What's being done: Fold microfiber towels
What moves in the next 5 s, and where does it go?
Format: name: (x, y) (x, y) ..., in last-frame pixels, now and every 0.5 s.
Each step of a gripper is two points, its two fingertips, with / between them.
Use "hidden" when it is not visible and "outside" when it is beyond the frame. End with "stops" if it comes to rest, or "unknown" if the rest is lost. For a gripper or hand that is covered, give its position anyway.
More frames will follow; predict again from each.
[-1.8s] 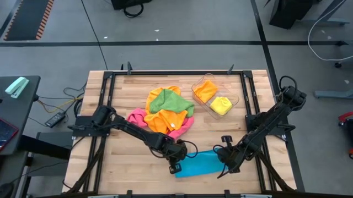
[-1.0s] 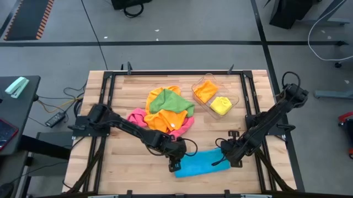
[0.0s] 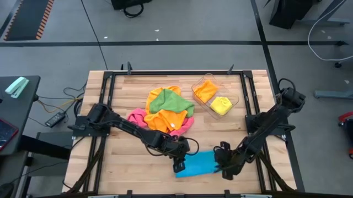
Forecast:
blue microfiber towel: (201, 163) (201, 163) (197, 158) (199, 153) (199, 153) (199, 153) (199, 153) (199, 155) (197, 155) (197, 154) (197, 151)
robot's left gripper: (184, 155)/(185, 160) (183, 157)/(184, 161) (182, 159)/(183, 163) (182, 162)/(182, 166) (186, 160)/(182, 167) (188, 163)/(182, 167) (189, 168)/(183, 171) (184, 174)/(184, 174) (189, 168)/(189, 169) (189, 164)/(189, 165) (188, 158)/(188, 159)
robot's right gripper: (215, 166)/(214, 161) (205, 166)/(207, 161) (204, 157)/(201, 153) (205, 157)/(202, 153) (213, 173)/(210, 168) (212, 174)/(210, 168) (211, 174)/(209, 167) (209, 174)/(208, 168) (207, 177)/(205, 170) (202, 177)/(202, 167) (206, 179)/(206, 169)

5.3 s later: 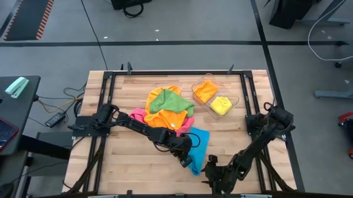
blue microfiber towel: (197, 150) (197, 150) (197, 149) (196, 148) (196, 146) (196, 144) stops
robot's left gripper: (187, 158)/(187, 158) (186, 157)/(187, 157) (186, 158)/(186, 158) (182, 156)/(182, 157) (178, 152)/(179, 156) (179, 153)/(180, 156) (184, 156)/(184, 158) (186, 152)/(187, 155) (185, 151)/(186, 153) (184, 153)/(185, 154) (183, 159)/(182, 162)
robot's right gripper: (202, 182)/(201, 171) (192, 174)/(193, 164) (195, 169)/(195, 167) (194, 164)/(194, 162) (195, 161)/(195, 159) (196, 156)/(196, 154) (195, 153)/(195, 151) (195, 151)/(195, 149) (199, 152)/(198, 145) (203, 156)/(203, 150) (204, 168)/(201, 161)

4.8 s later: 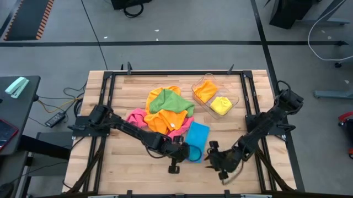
blue microfiber towel: (196, 142) (196, 142) (196, 143) (195, 146) (194, 149) (193, 150) (193, 151) (192, 155) (194, 164) (195, 170) (194, 166)
robot's left gripper: (185, 158)/(185, 159) (185, 155)/(181, 162) (185, 152)/(182, 157) (183, 158)/(183, 158) (186, 160)/(186, 161) (187, 164)/(187, 165) (188, 165)/(188, 165) (188, 165)/(188, 166) (186, 161)/(186, 166) (185, 170)/(185, 171) (181, 172)/(181, 174)
robot's right gripper: (205, 167)/(204, 160) (199, 170)/(196, 161) (201, 168)/(199, 159) (200, 169)/(198, 160) (195, 170)/(194, 161) (195, 171)/(193, 158) (195, 170)/(194, 158) (194, 166)/(193, 162) (202, 181)/(202, 180) (201, 179)/(201, 179) (197, 169)/(197, 168)

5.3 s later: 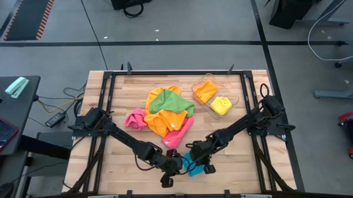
robot's left gripper: (179, 174)/(179, 175) (179, 165)/(179, 166) (180, 155)/(181, 156) (180, 159)/(180, 160) (180, 159)/(181, 159) (180, 159)/(181, 159) (180, 160)/(180, 161) (180, 160)/(180, 161) (182, 162)/(182, 163) (186, 166)/(186, 166) (185, 161)/(186, 166)
robot's right gripper: (198, 166)/(197, 165) (195, 168)/(195, 167) (194, 167)/(194, 166) (192, 165)/(191, 162) (191, 165)/(188, 159) (189, 166)/(185, 156) (187, 164)/(182, 154) (183, 158)/(179, 148) stops

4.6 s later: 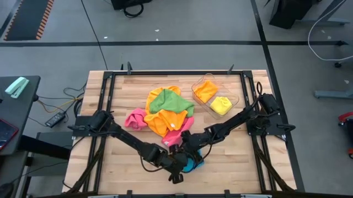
blue microfiber towel: (190, 161) (190, 161) (191, 160) (191, 160) (190, 160) (188, 161) (188, 163) (189, 162) (193, 150) (196, 118) (208, 99)
robot's left gripper: (186, 166)/(186, 166) (185, 160)/(186, 166) (182, 163)/(183, 167) (182, 163)/(183, 167) (182, 164)/(183, 168) (182, 165)/(183, 169) (182, 165)/(183, 168) (181, 167)/(181, 171) (179, 168)/(179, 171) (179, 167)/(180, 169) (179, 165)/(179, 167)
robot's right gripper: (183, 158)/(179, 149) (185, 155)/(181, 145) (191, 156)/(187, 146) (194, 149)/(192, 139) (189, 154)/(186, 144) (185, 158)/(182, 149) (187, 158)/(184, 151) (189, 157)/(189, 157) (192, 146)/(192, 145) (196, 115)/(196, 114) (212, 92)/(212, 92)

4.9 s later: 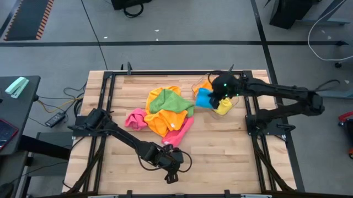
blue microfiber towel: (206, 99) (215, 101) (222, 105) (224, 107) (225, 108) stops
folded yellow towel: (221, 106) (221, 106) (222, 108) (223, 110) (224, 111) (224, 111) hidden hidden hidden (225, 112) (225, 112)
robot's left gripper: (179, 166)/(179, 167) (179, 164)/(180, 166) (179, 164)/(180, 166) (180, 164)/(180, 165) (180, 164)/(180, 164) (180, 164)/(180, 164) (180, 164)/(180, 164) (180, 164)/(180, 164) (166, 156)/(166, 157) (160, 157)/(160, 157) (156, 161)/(156, 161)
robot's right gripper: (209, 95)/(209, 95) (218, 94)/(218, 94) (225, 102)/(226, 102) (225, 107)/(228, 104) (224, 102)/(229, 98) (221, 104)/(226, 100) (228, 116)/(232, 112) (226, 113)/(230, 109) (202, 115)/(204, 110) (187, 123)/(188, 118) (172, 113)/(173, 106)

